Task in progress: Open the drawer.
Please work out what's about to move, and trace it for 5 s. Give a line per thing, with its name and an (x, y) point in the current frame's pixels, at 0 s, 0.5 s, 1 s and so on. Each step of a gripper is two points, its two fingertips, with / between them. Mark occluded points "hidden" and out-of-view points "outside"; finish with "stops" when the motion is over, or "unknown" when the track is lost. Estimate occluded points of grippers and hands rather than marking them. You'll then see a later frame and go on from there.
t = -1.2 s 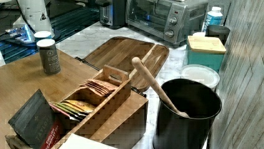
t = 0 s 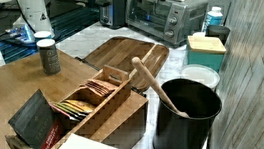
black robot gripper: outside outside outside (102, 61)/(130, 57) (108, 65)/(134, 60) (111, 68)/(136, 63) (111, 71)/(137, 66) (107, 75)/(131, 72) (106, 80)/(130, 78) (106, 82)/(130, 80) (107, 84)/(130, 83)

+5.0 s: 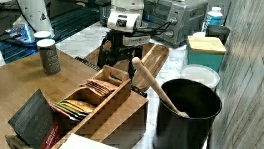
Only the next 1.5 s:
wooden drawer with black handle: (82, 94) (95, 85) (108, 77) (119, 70)
black robot gripper: (107, 84)/(130, 83) (120, 74)/(141, 75) (133, 65)/(151, 67) (144, 58)/(160, 60)

